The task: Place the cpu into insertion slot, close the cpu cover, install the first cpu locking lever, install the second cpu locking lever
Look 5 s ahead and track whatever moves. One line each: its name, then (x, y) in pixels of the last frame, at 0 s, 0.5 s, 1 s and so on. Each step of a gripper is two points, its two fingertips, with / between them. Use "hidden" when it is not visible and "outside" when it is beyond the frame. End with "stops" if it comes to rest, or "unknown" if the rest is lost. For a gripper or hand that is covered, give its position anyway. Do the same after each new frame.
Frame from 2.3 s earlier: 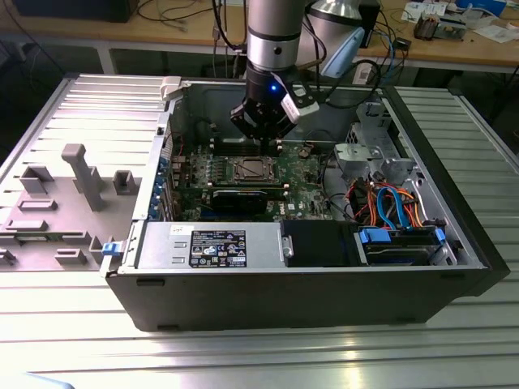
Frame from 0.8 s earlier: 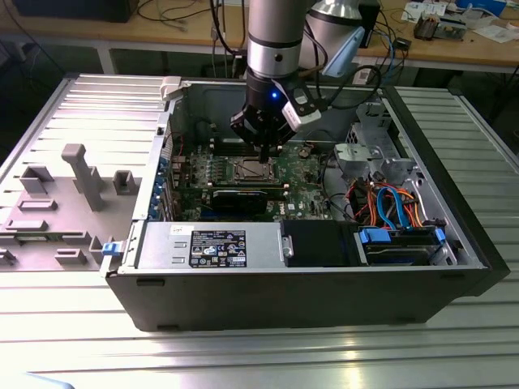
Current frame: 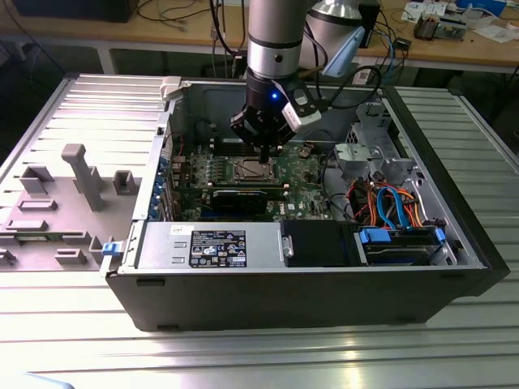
gripper: (264, 161)/(263, 161) (264, 161)/(263, 161) (264, 161)/(263, 161) (263, 161)/(263, 161) (258, 162)/(258, 162) (256, 164)/(255, 164) (255, 165)/(255, 165) (253, 169)/(253, 169) (247, 173)/(247, 173) (244, 177)/(244, 177) (241, 178)/(241, 178)

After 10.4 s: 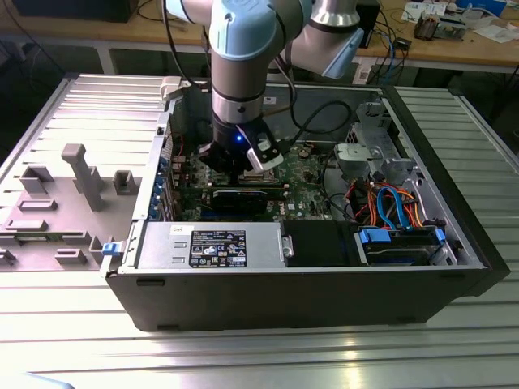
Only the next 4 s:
gripper: (233, 181)/(233, 181) (233, 181)/(233, 181) (233, 181)/(233, 181) (233, 179)/(233, 179) (232, 178)/(232, 178) (232, 178)/(232, 178) (232, 178)/(232, 178) (232, 173)/(232, 173) (232, 169)/(232, 169)

